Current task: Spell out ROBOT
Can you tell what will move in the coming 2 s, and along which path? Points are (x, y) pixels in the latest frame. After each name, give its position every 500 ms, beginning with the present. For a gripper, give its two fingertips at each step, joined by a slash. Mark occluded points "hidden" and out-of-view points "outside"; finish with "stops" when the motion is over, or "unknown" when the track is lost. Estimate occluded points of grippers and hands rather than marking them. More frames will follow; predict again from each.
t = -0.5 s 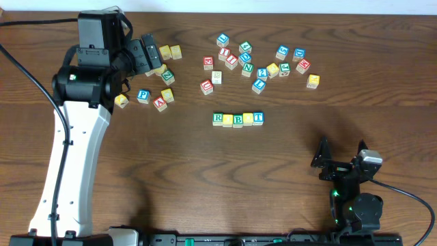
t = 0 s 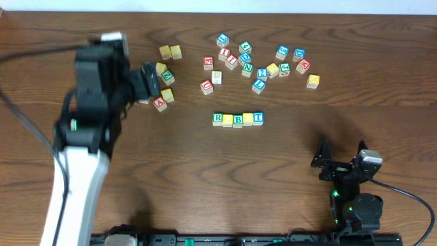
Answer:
robot's left gripper: (111, 72)/(150, 68) (104, 126)/(142, 125) (108, 141)/(144, 140) stops

